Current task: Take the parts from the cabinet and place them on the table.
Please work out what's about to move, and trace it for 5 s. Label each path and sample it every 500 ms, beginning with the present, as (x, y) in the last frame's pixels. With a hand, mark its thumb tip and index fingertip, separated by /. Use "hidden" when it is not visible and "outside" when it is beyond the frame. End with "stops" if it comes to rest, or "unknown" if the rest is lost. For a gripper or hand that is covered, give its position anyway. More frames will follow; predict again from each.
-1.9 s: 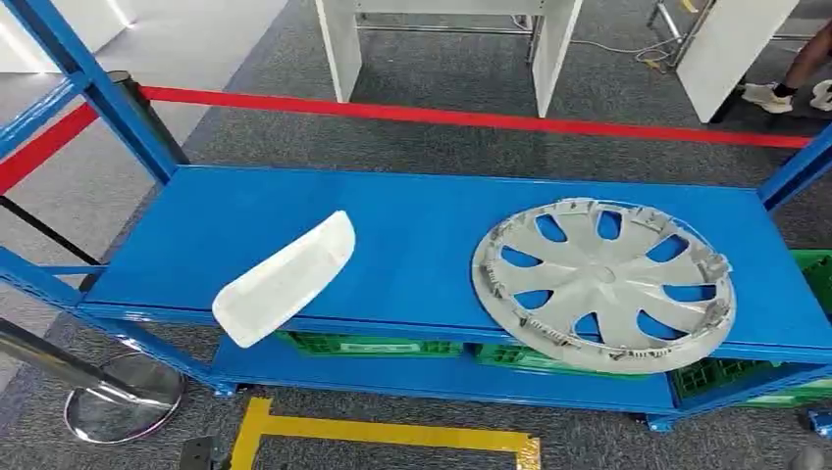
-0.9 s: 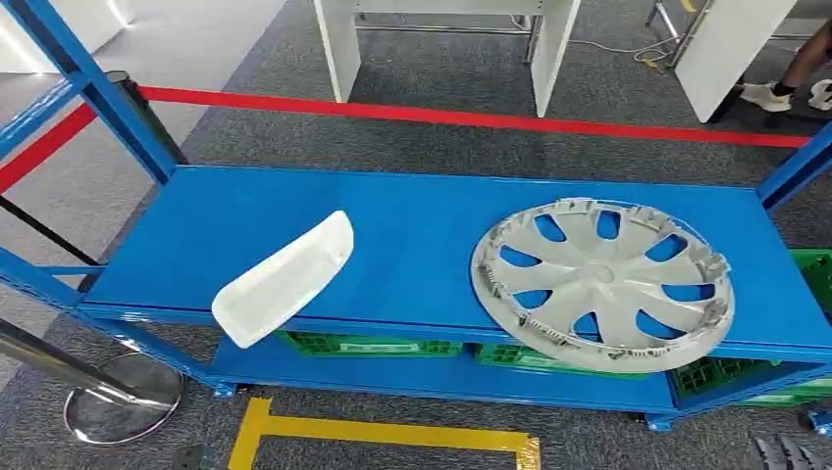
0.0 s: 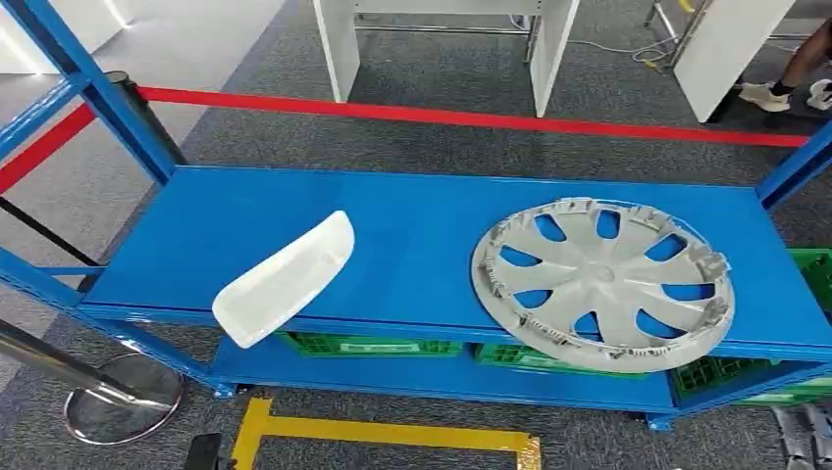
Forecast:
gray plastic hubcap: (603, 284) (603, 284) (603, 284) (603, 284) (603, 284) (603, 284) (603, 284) (594, 281) (590, 280) (588, 281) (580, 294)
right robot hand: (762, 467)/(775, 408) (780, 455)/(795, 393) (792, 433)/(812, 376) (759, 395)/(774, 341) (731, 374)/(739, 323) (721, 368)/(729, 319) (687, 364)/(694, 310) (653, 351)/(647, 305) (636, 346)/(626, 307) (619, 347)/(608, 316) (590, 363)/(580, 341)

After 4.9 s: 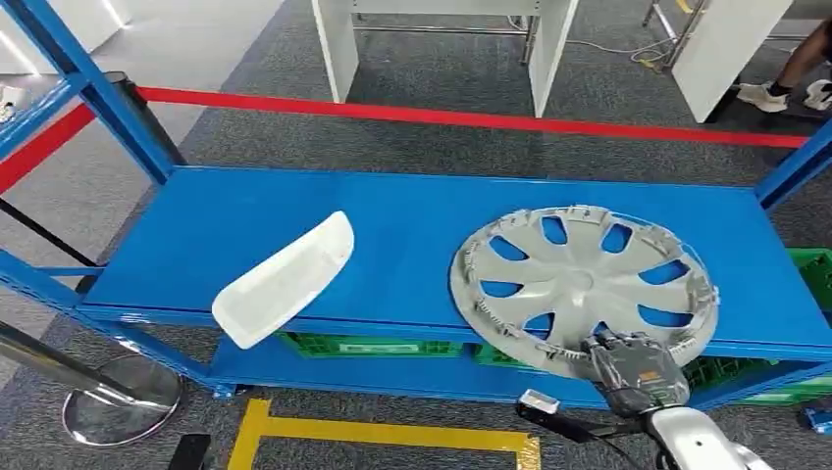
gray plastic hubcap: (584, 291) (567, 305) (536, 330) (476, 343) (416, 357) (455, 335) (458, 332) (446, 333) (435, 334) (424, 335) (430, 331)
right robot hand: (597, 361)/(586, 339) (566, 371)/(553, 349) (580, 418)/(584, 370) (618, 443)/(641, 410) (657, 468)/(698, 449) (611, 461)/(654, 427) (598, 449)/(647, 417) (566, 438)/(611, 404) (533, 427)/(575, 391) (501, 415)/(538, 378) (503, 412)/(544, 375)

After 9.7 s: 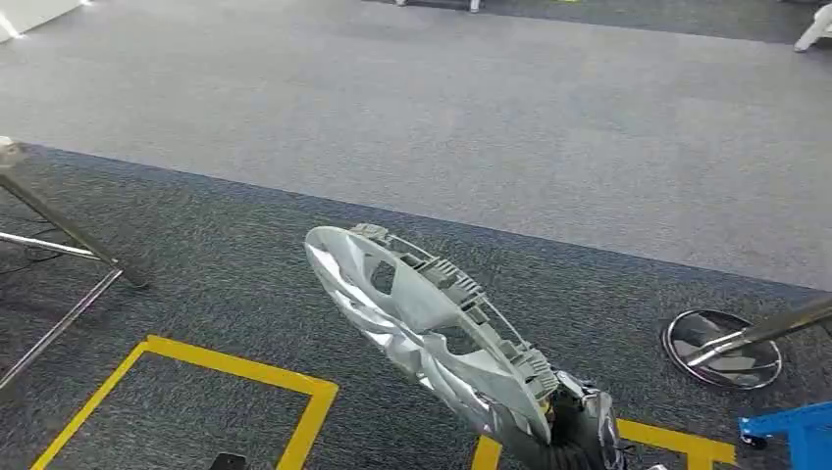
gray plastic hubcap: (435, 341) (447, 337) (450, 337) (448, 341) (446, 344) (431, 342) (418, 338) (403, 332) (417, 317) (421, 310) (441, 300)
right robot hand: (501, 423)/(546, 387) (509, 419)/(553, 383) (515, 420)/(559, 384) (519, 426)/(564, 387) (523, 431)/(568, 391) (506, 427)/(553, 387) (492, 422)/(540, 382) (484, 415)/(532, 377) (490, 401)/(543, 362) (493, 395)/(546, 357) (506, 390)/(559, 354)

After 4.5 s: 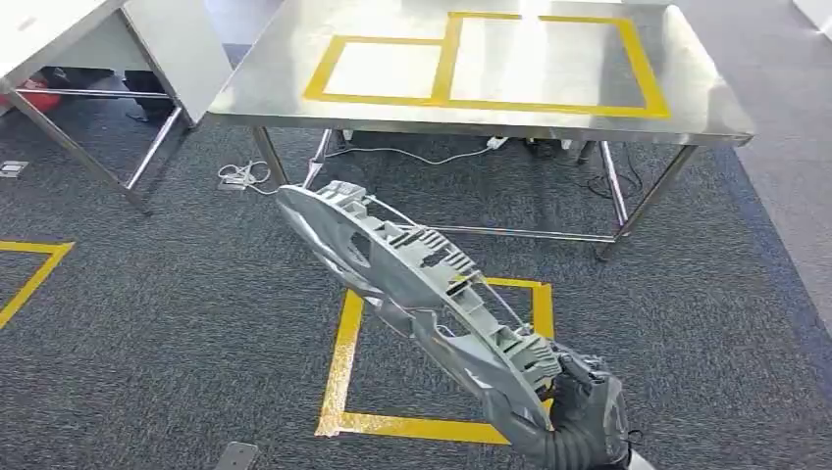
gray plastic hubcap: (421, 310) (441, 300) (460, 290) (480, 280) (482, 277) (497, 272) (486, 272) (470, 274) (465, 278) (476, 279) (479, 283)
right robot hand: (493, 395)/(546, 357) (506, 390)/(559, 354) (519, 384)/(573, 351) (532, 379)/(586, 348) (535, 376)/(589, 345) (546, 371)/(601, 340) (539, 372)/(594, 340) (529, 374)/(583, 342) (528, 378)/(582, 347) (538, 380)/(593, 351) (541, 385)/(597, 357)

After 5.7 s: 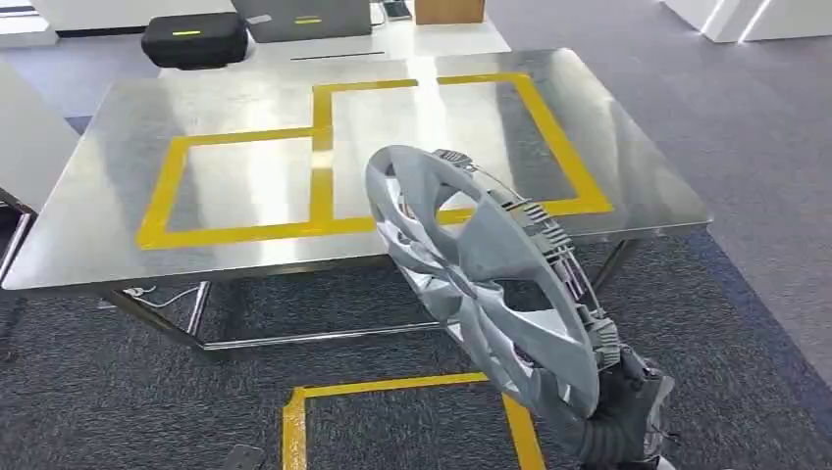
gray plastic hubcap: (490, 283) (502, 280) (515, 277) (516, 275) (524, 269) (486, 256) (442, 260) (450, 236) (451, 228) stops
right robot hand: (546, 386)/(602, 358) (558, 387)/(616, 358) (569, 388)/(630, 358) (573, 388)/(636, 360) (578, 383)/(642, 357) (521, 351)/(576, 326) (466, 329)/(463, 304) (460, 296)/(451, 273) (458, 287)/(443, 265) (458, 286)/(430, 260) (455, 278)/(429, 244)

